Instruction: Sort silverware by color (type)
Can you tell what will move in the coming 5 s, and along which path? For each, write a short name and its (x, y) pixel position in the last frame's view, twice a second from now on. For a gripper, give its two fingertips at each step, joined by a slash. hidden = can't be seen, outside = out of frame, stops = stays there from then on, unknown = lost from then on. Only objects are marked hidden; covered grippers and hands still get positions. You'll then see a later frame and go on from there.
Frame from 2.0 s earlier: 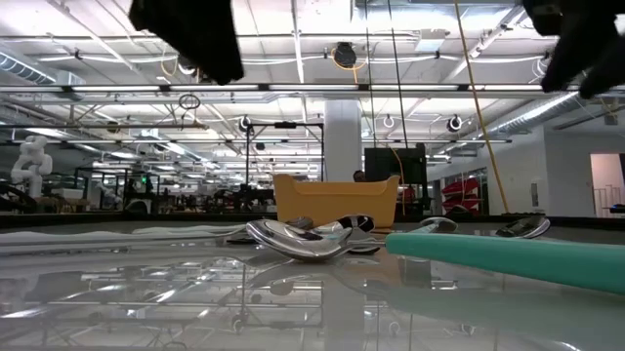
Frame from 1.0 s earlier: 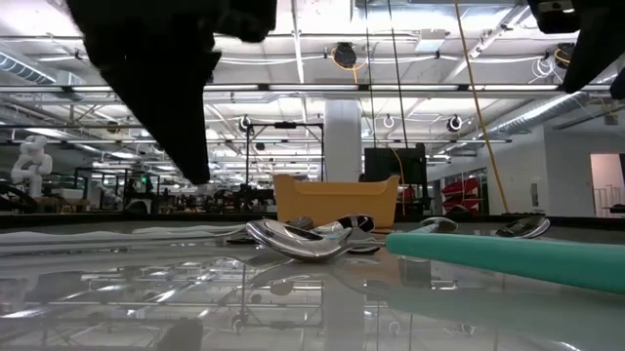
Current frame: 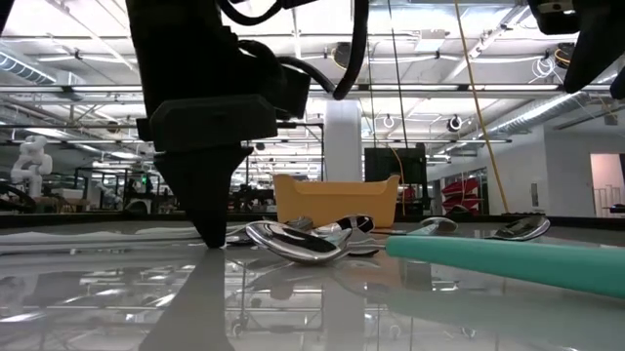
white-handled fork: (142, 242) (148, 241) (158, 221) (190, 129) (229, 8) hidden (478, 15) (478, 12) (476, 8) (470, 7) (443, 6)
robot's left gripper: (204, 258)/(206, 264) (222, 270)/(222, 272) (222, 245)/(222, 245) (251, 162)/(251, 162) outside outside outside outside outside outside outside
robot's right gripper: (596, 121)/(558, 115) (596, 120)/(557, 115) (595, 121)/(557, 115) (595, 119)/(556, 113) (615, 55)/(569, 57) outside/(595, 15) (566, 47)/(536, 53) (492, 34)/(467, 49) (467, 49)/(449, 62) (459, 53)/(454, 55) (436, 46)/(434, 48)

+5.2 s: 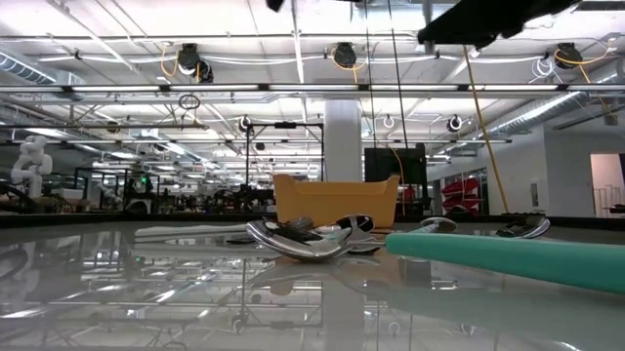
white-handled fork: (427, 5) (376, 50) (336, 106) (328, 152) (322, 181) (321, 186) (337, 187) hidden hidden hidden hidden
robot's left gripper: outside (296, 80)/(298, 78) (292, 82)/(295, 80) (286, 85)/(288, 83) (287, 84)/(289, 83) (287, 84)/(289, 83) (287, 85)/(289, 83) (286, 85)/(289, 83) (285, 85)/(287, 84) (286, 90)/(289, 88) (297, 119)/(300, 118)
robot's right gripper: (414, 53)/(413, 54) (381, 96)/(382, 97) (358, 158)/(359, 157) (353, 195)/(354, 193) (356, 211)/(357, 208) (359, 208)/(360, 205) (370, 206)/(371, 203) (379, 203)/(379, 200) (380, 159)/(380, 159) (444, 125)/(440, 129) (487, 142)/(477, 146)

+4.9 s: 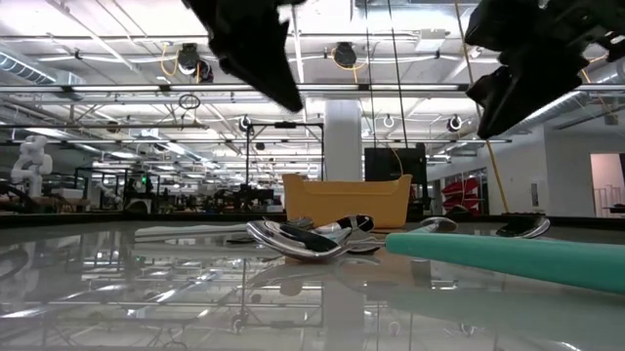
shiny metal spoon: (516, 232) (516, 232) (516, 232) (516, 232) (516, 232) (516, 232) (518, 232) (525, 233) (531, 234) (564, 168) hidden
robot's left gripper: (299, 111)/(302, 110) (295, 116)/(299, 114) (292, 112)/(304, 107) (292, 112)/(305, 107) (292, 113)/(305, 108) (292, 113)/(306, 108) (292, 113)/(306, 107) (292, 113)/(306, 107) (292, 112)/(306, 107) (292, 112)/(306, 107) (303, 104)/(319, 96)
robot's right gripper: (483, 146)/(474, 149) (517, 140)/(503, 144) (512, 141)/(499, 145) (507, 214)/(485, 209) (492, 254)/(465, 242) (484, 253)/(474, 249) (495, 259)/(495, 258) (502, 261)/(485, 255) (503, 274)/(500, 273) (522, 205)/(522, 205) (561, 99)/(561, 99)

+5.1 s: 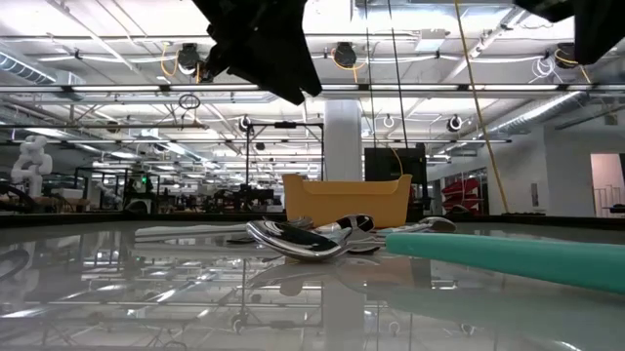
shiny metal spoon: hidden (603, 234) (602, 234) (600, 234) (597, 235) (596, 235) (598, 235) (586, 206) (580, 129) (609, 57) (620, 35)
robot's left gripper: (304, 103)/(320, 95) (322, 90)/(338, 80) (323, 89)/(338, 79) (325, 88)/(340, 77) (328, 85)/(344, 74) (328, 85)/(343, 74) (327, 85)/(343, 74) (327, 85)/(343, 74) (327, 84)/(343, 73) (362, 13)/outside outside
robot's right gripper: (574, 87)/(573, 87) (598, 93)/(598, 93) outside/(612, 145) outside/(591, 209) outside/(594, 242) (615, 265)/(585, 255) (618, 264)/(602, 259) (612, 252)/(609, 251) (571, 177)/(569, 177) (584, 71)/(581, 72) (583, 40)/(580, 41)

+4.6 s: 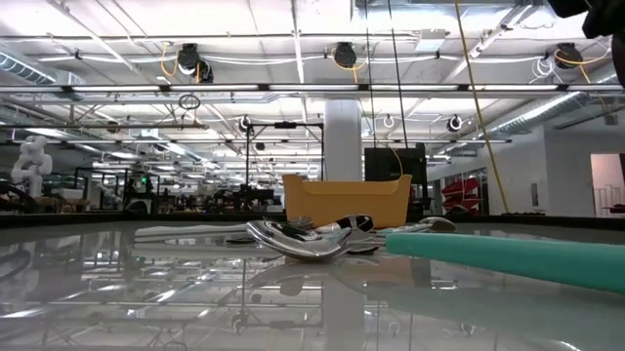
shiny metal spoon: (619, 47) (621, 32) (617, 14) (607, 10) (600, 10) (601, 11) (608, 10) (606, 8) (603, 6) (598, 4) (583, 3)
robot's right gripper: (583, 59)/(581, 60) (583, 38)/(580, 39) outside outside outside outside outside outside outside outside outside

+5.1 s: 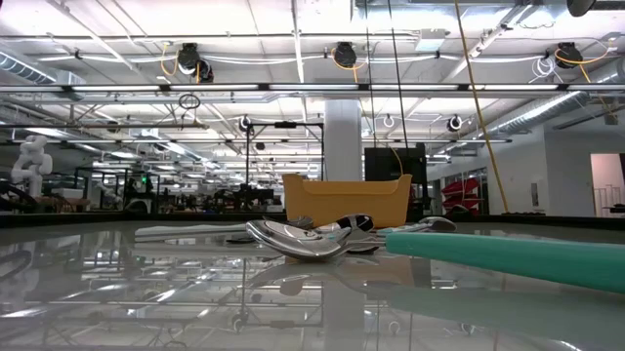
shiny metal spoon: (580, 3) (586, 5) (549, 14) (513, 24) (479, 33) (465, 38) (460, 42) (456, 49) (448, 57) (446, 62) (449, 63)
robot's left gripper: outside outside outside outside outside outside outside outside (437, 8)/(437, 8) (433, 17)/(433, 17) (434, 20)/(436, 19)
robot's right gripper: outside outside outside outside (461, 10)/(454, 15) (455, 24)/(451, 28) (460, 34)/(454, 37) (454, 33)/(451, 36) (430, 62)/(430, 63) (427, 66)/(427, 66) (428, 69)/(428, 69)

